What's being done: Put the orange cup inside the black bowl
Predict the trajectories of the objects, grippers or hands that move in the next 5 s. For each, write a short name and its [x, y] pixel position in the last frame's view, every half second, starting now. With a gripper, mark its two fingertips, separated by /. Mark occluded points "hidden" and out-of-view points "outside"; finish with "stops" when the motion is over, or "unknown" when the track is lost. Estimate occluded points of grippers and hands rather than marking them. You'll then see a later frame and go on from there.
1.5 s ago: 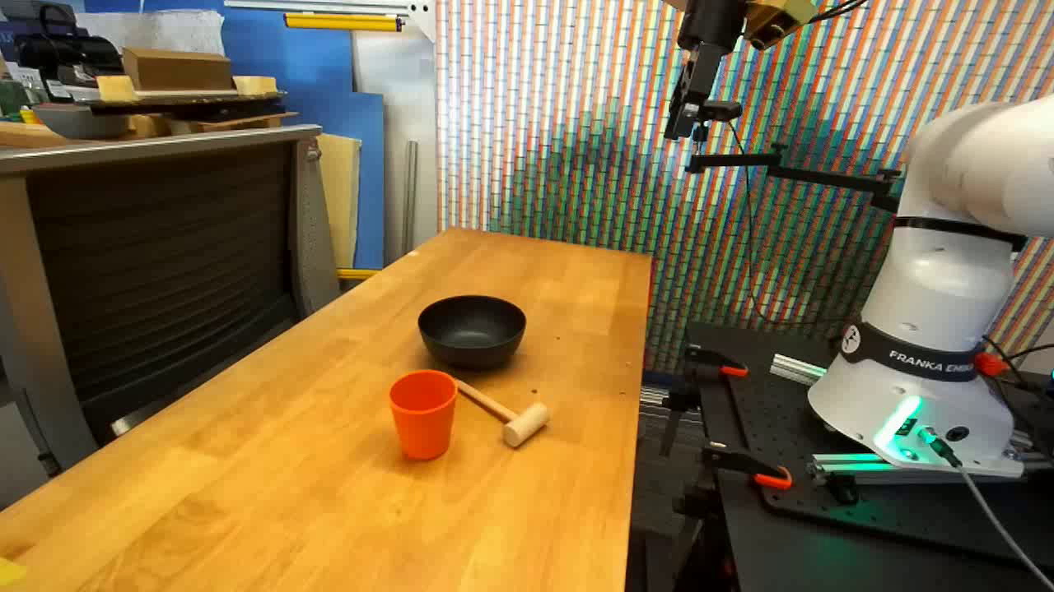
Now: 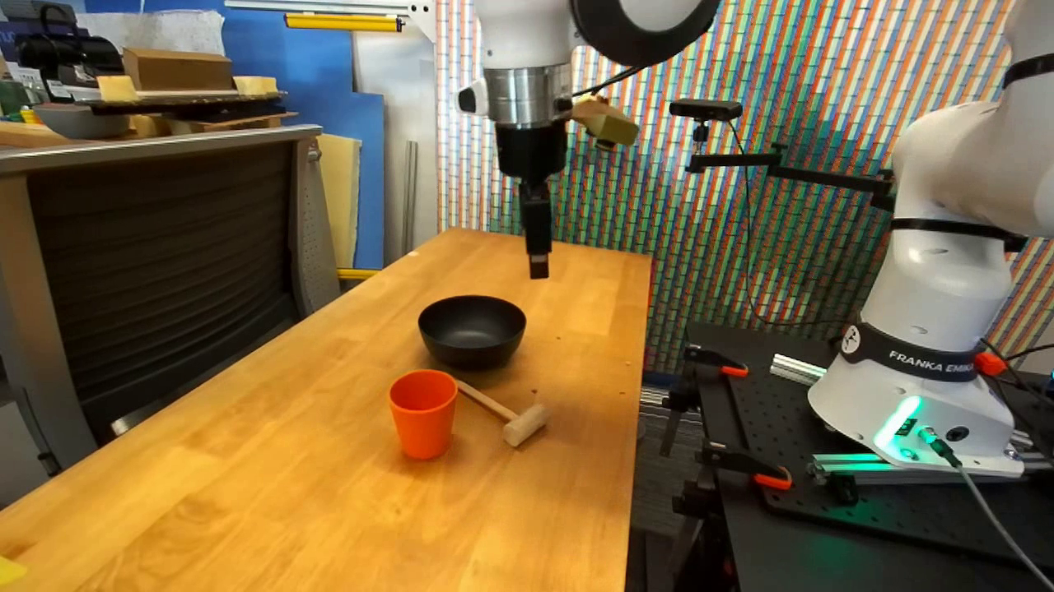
orange cup: [423, 414] [423, 414] [423, 414] [423, 414] [426, 396] [433, 349] [440, 303] [466, 300] [492, 298] [490, 321] [487, 324]
gripper: [535, 242]/[540, 275] [458, 296]/[459, 336] [433, 317]/[429, 356] [440, 348]/[434, 386] [450, 381]/[447, 400] [446, 387]/[446, 390] [453, 284]/[452, 286] [510, 227]/[509, 229] [512, 275]/[510, 277] [504, 310]/[502, 313] [487, 259]/[476, 274]

